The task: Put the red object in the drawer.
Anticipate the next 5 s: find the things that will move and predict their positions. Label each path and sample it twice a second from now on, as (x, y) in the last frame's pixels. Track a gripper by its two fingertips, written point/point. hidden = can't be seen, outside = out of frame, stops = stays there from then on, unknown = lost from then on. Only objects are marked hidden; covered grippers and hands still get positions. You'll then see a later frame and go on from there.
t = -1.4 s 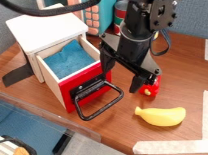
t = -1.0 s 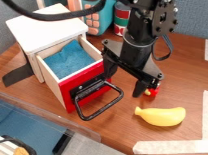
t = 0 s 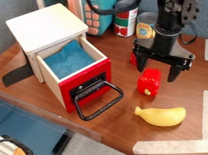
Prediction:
red toy bell pepper: (149, 82) (149, 82) (149, 82) (149, 82) (152, 83) (152, 76) (140, 52) (114, 28) (96, 22) (88, 21) (79, 26)
black robot gripper: (140, 71)/(170, 81) (138, 68)/(165, 79) (136, 71)/(162, 79) (138, 74)/(165, 81) (140, 81)/(165, 88) (139, 77)/(166, 83) (125, 53)/(156, 57) (99, 32)/(130, 33) (81, 25)/(112, 26) (73, 24)/(103, 26) (64, 29)/(94, 31)

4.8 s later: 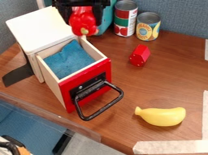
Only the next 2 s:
red toy bell pepper: (83, 21) (73, 34) (63, 48) (65, 57) (68, 66)
black robot gripper: (68, 24)/(98, 25) (58, 36)/(88, 39) (49, 49)/(77, 52) (51, 46)/(79, 49) (52, 43)/(81, 46)

